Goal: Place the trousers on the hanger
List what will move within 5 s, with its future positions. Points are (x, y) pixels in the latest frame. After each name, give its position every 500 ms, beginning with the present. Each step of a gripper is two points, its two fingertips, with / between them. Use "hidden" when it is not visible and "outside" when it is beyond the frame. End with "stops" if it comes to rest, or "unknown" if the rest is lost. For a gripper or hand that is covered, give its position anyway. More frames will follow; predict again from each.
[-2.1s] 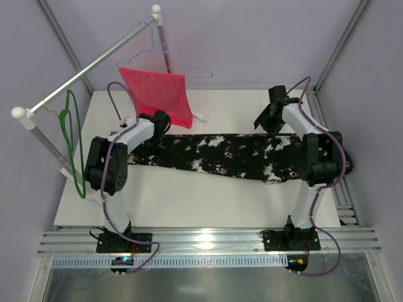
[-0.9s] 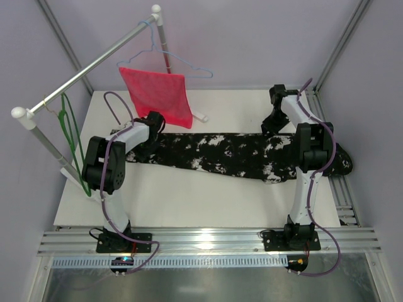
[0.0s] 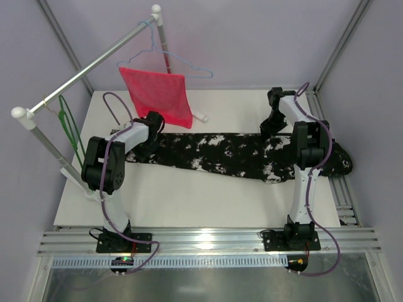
robot's left gripper: (142, 161)/(151, 152) (142, 161)/(150, 152) (142, 161)/(150, 152) (142, 161)/(150, 152) (141, 160)/(151, 152) (152, 154)/(165, 148) (178, 149)/(192, 145) (183, 152)/(197, 149) stops
robot's right gripper: (263, 142)/(263, 142) (265, 132)/(265, 132) (264, 135)/(264, 135) (269, 124)/(269, 124) (272, 130)/(276, 134) (285, 147)/(290, 152) (264, 143)/(271, 148) (265, 138)/(273, 142) (266, 141)/(266, 141) (267, 140)/(267, 140) (266, 133)/(266, 133)

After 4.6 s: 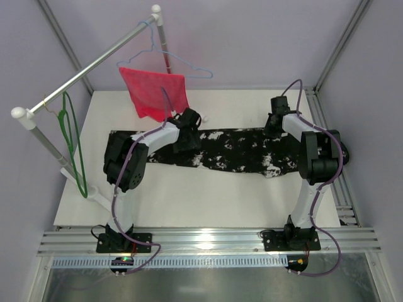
black and white patterned trousers: (240, 149) (237, 147) (236, 146) (235, 146) (234, 145) (233, 145) (230, 149) (227, 154) stops
robot's left gripper: (182, 153)/(196, 150) (181, 153)/(195, 148) (179, 152)/(193, 147) (178, 152)/(192, 146) (178, 152)/(191, 146) (176, 152)/(190, 146) (166, 152)/(179, 145) (161, 157)/(176, 152) (178, 158)/(194, 155) (185, 157)/(201, 155) (185, 157)/(201, 155)
robot's right gripper: (267, 138)/(267, 138) (266, 130)/(266, 130) (262, 131)/(269, 134) (283, 145)/(293, 154) (275, 162)/(282, 169) (277, 164)/(277, 164) (276, 175)/(281, 178) (273, 166)/(279, 170) (285, 151)/(292, 157) (297, 147)/(304, 152) (301, 130)/(309, 136)

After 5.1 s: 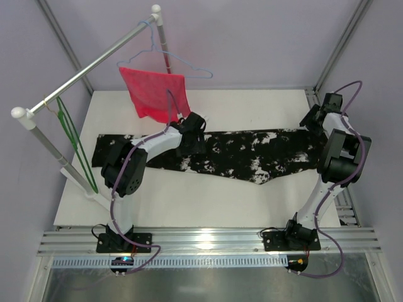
robot's left gripper: (186, 156)/(201, 154) (186, 157)/(201, 154) (186, 156)/(201, 154) (186, 156)/(201, 154) (186, 157)/(200, 154) (186, 156)/(200, 153) (186, 155)/(201, 152) (186, 155)/(201, 153) (187, 156)/(202, 153) (186, 155)/(201, 153) (175, 158)/(191, 156)
robot's right gripper: (300, 127)/(308, 132) (302, 130)/(302, 130) (307, 124)/(312, 128) (303, 135)/(308, 138) (306, 136)/(306, 136) (304, 121)/(304, 121) (296, 117)/(303, 125) (322, 128)/(331, 141) (319, 143)/(323, 155) (321, 147)/(322, 148) (323, 171)/(327, 177)

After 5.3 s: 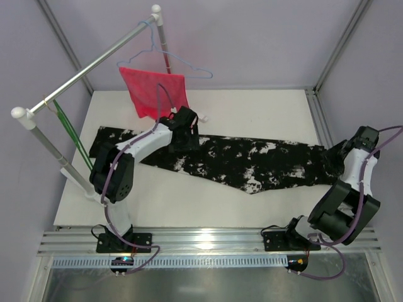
black and white patterned trousers: (220, 159) (220, 159) (220, 159) (220, 159) (220, 159) (220, 159) (220, 159) (222, 159) (230, 160) (238, 161) (245, 163)
robot's left gripper: (180, 153)/(196, 151) (194, 159)/(209, 158) (181, 156)/(197, 154) (156, 162)/(171, 153) (140, 165)/(152, 154) (133, 164)/(142, 151) (127, 165)/(133, 152) (125, 163)/(129, 155) (128, 156)/(128, 156) (170, 152)/(170, 152) (189, 166)/(194, 168)
robot's right gripper: (320, 161)/(326, 170) (293, 155)/(302, 166) (256, 135)/(266, 142) (243, 151)/(251, 157) (243, 152)/(252, 157) (246, 155)/(255, 160) (249, 155)/(258, 160) (249, 155)/(257, 160) (251, 155)/(259, 160) (250, 155)/(258, 161) (251, 158)/(259, 164)

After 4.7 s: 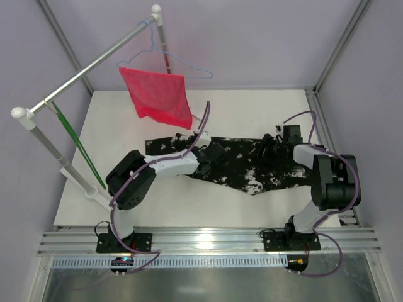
black and white patterned trousers: (243, 162) (247, 163) (247, 164) (247, 164) (247, 164) (248, 164) (253, 164) (249, 164) stops
robot's left gripper: (184, 161)/(184, 161) (187, 166)/(199, 169) (178, 156)/(195, 154) (169, 159)/(180, 145) (154, 177)/(158, 158) (157, 171)/(158, 164) (188, 142)/(189, 142) (219, 177)/(230, 178) (190, 144)/(205, 141) (170, 157)/(184, 153) (160, 163)/(173, 156)
robot's right gripper: (250, 156)/(258, 162) (251, 157)/(260, 163) (248, 160)/(257, 165) (247, 160)/(255, 165) (246, 161)/(255, 166) (246, 161)/(255, 166) (246, 159)/(255, 164) (248, 163)/(258, 170) (222, 160)/(234, 160) (203, 189)/(214, 182) (210, 183)/(210, 183)

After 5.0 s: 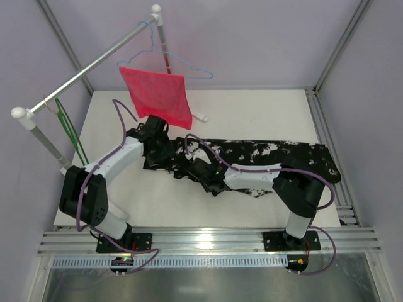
robot's left gripper: (160, 163)/(173, 157) (155, 163)/(168, 156) (150, 169)/(163, 161) (155, 167)/(159, 164) (167, 150)/(167, 150) (223, 158)/(223, 158) (242, 161)/(251, 161) (207, 164)/(216, 163) (192, 168)/(202, 166) (185, 168)/(195, 166) (178, 172)/(189, 170)
robot's right gripper: (210, 183)/(211, 183) (226, 159)/(226, 159) (249, 170)/(259, 171) (247, 161)/(258, 163) (247, 160)/(259, 162) (256, 163)/(267, 166) (257, 162)/(267, 166) (253, 164)/(261, 168) (250, 164)/(257, 167) (255, 162)/(255, 162) (259, 160)/(259, 160)

